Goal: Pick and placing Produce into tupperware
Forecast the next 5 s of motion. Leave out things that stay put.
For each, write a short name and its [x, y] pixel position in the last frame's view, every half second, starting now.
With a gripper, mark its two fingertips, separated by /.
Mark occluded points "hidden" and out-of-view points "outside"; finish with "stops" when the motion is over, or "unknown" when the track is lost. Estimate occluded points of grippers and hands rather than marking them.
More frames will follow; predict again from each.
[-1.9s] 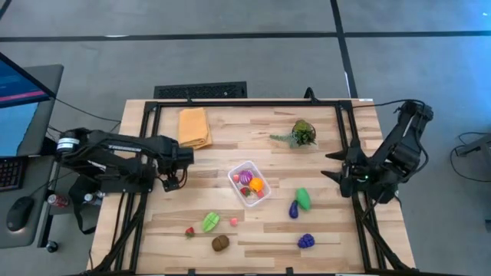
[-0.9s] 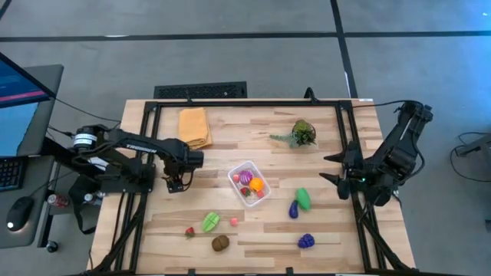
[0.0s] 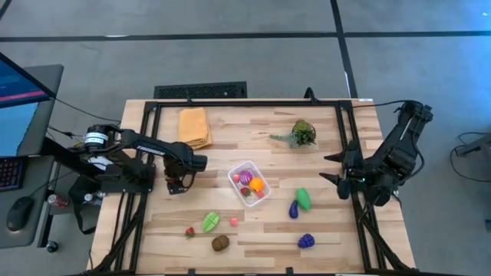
red toy fruit: hidden hidden hidden hidden hidden hidden hidden [240, 161] [247, 166] [246, 176] hidden
robot's left gripper: [168, 173]/[170, 186] [171, 174]/[173, 185] [172, 177]/[174, 184] [172, 177]/[174, 183] [173, 177]/[175, 183] [188, 175]/[190, 182] [224, 163]/[225, 170] [243, 157]/[244, 164] [251, 165]/[251, 172] [244, 173]/[244, 180] [241, 173]/[241, 180]

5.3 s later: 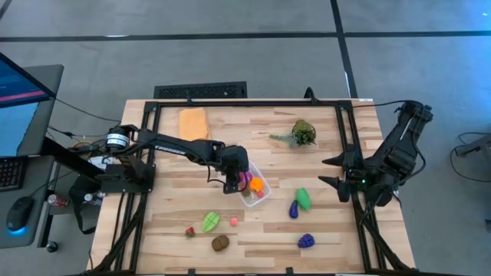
robot's left gripper: [241, 172]/[241, 180] [244, 173]/[244, 183] [242, 165]/[243, 176] [236, 178]/[239, 188] [222, 191]/[226, 202] [209, 199]/[213, 211] [206, 201]/[210, 213] [206, 201]/[210, 212] [205, 200]/[209, 212] [204, 198]/[208, 210] [204, 196]/[208, 208]
robot's right gripper: [318, 177]/[322, 161] [317, 178]/[321, 162] [314, 183]/[318, 169] [307, 197]/[312, 180] [301, 196]/[312, 186] [302, 194]/[315, 187] [299, 198]/[316, 191] [296, 199]/[313, 192] [295, 199]/[311, 192] stops

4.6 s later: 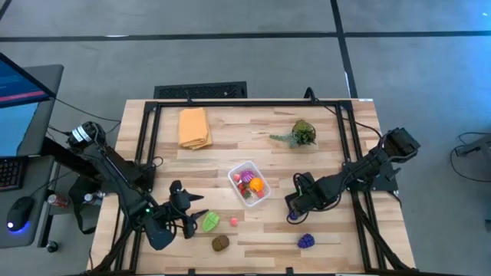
green toy cucumber: hidden hidden hidden hidden hidden hidden [291, 189] [279, 184] [267, 183] [258, 185] [250, 188]
robot's right gripper: [296, 199]/[309, 194] [296, 199]/[309, 194] [296, 199]/[309, 195] [296, 200]/[310, 195] [297, 199]/[308, 196] [296, 200]/[308, 196] [289, 195]/[300, 191] [274, 186]/[283, 179] [258, 178]/[266, 171] [255, 172]/[262, 164] [241, 187]/[248, 180]

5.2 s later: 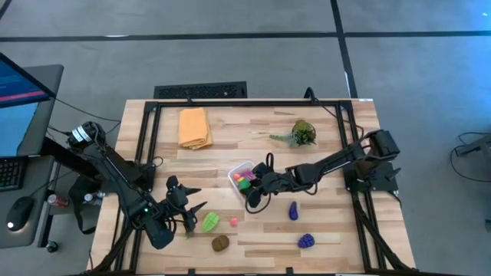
green toy cucumber: [246, 189] [246, 188] [245, 187] [245, 188] [245, 188] [247, 192] [252, 196] stops
robot's left gripper: [202, 190]/[207, 201] [201, 189]/[206, 201] [201, 189]/[206, 201] [201, 189]/[206, 201] [201, 189]/[206, 200] [200, 188]/[206, 200] [200, 188]/[206, 200] [198, 190]/[203, 202] [195, 192]/[200, 204] [192, 207]/[194, 219] [187, 221]/[188, 233]
robot's right gripper: [240, 191]/[246, 183] [240, 190]/[246, 183] [240, 190]/[246, 182] [240, 191]/[247, 183] [241, 192]/[247, 184] [241, 192]/[248, 184] [241, 189]/[249, 180] [269, 191]/[277, 179] [291, 198]/[302, 186] [308, 193]/[322, 184] [313, 189]/[327, 179]

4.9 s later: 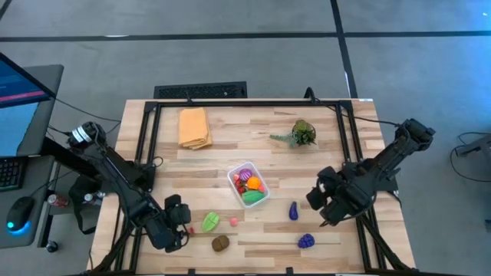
robot's left gripper: [189, 222]/[189, 234] [185, 223]/[192, 231] [188, 229]/[197, 235] [188, 228]/[196, 235] [189, 229]/[196, 236] [187, 228]/[195, 236] [189, 231]/[196, 238] [189, 231]/[195, 237] [190, 231]/[195, 237] [195, 232]/[201, 238] [192, 230]/[197, 237]

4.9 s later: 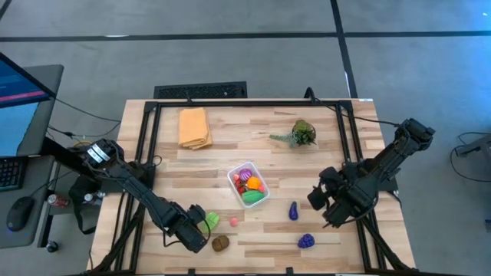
robot's left gripper: [192, 230]/[197, 236] [189, 228]/[195, 238] [186, 228]/[192, 238] [185, 228]/[191, 238] [186, 229]/[190, 235] [188, 231]/[192, 237] [191, 233]/[195, 239] [198, 227]/[202, 234] [221, 204]/[224, 213] [235, 185]/[238, 194] [242, 171]/[244, 179]

